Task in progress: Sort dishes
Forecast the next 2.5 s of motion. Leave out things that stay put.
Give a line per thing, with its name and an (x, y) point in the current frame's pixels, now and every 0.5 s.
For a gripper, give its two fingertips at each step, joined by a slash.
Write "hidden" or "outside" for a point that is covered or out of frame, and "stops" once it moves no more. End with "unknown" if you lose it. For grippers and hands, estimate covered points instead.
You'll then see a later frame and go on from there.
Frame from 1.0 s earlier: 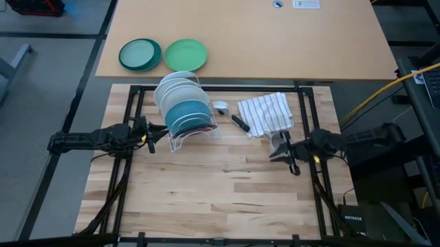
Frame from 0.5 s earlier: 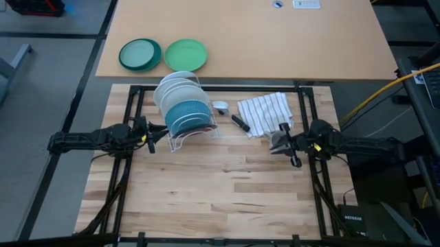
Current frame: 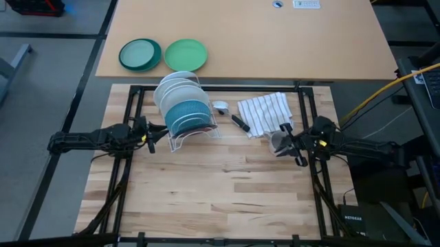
robot's right gripper: (276, 155)/(275, 153) (267, 142)/(267, 140) (266, 138)/(266, 135) (266, 138)/(266, 135) (269, 136)/(269, 133) (272, 134)/(273, 131)

